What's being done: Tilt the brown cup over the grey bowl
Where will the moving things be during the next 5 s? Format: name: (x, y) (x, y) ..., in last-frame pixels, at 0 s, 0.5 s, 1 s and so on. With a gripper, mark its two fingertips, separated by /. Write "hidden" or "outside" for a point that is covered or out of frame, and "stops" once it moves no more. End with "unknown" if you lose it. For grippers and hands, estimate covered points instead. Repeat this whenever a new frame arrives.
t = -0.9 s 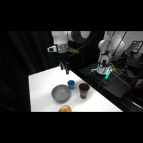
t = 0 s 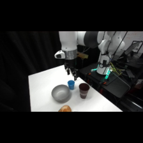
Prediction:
brown cup: (84, 90) (84, 90) (84, 90) (83, 89) (81, 86) (79, 83) (72, 82) (62, 82) (52, 81) (51, 75) (57, 76)
gripper: (68, 74)/(75, 80) (79, 80)/(87, 88) (84, 85)/(92, 92) (86, 89)/(90, 94) (86, 91)/(86, 91) (83, 86)/(83, 86) (72, 83)/(72, 83) (56, 78)/(56, 78) (54, 78)/(54, 77) (51, 66)/(51, 66) (57, 71)/(57, 70)

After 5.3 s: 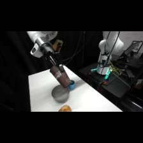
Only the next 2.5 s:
brown cup: (61, 76) (73, 79) (77, 86) (77, 87) (76, 89) (77, 89)
gripper: (63, 72)/(63, 72) (77, 76)/(78, 76) (81, 86)/(81, 87) (80, 89)/(80, 89) (79, 92)/(79, 92) (79, 89)/(83, 93)

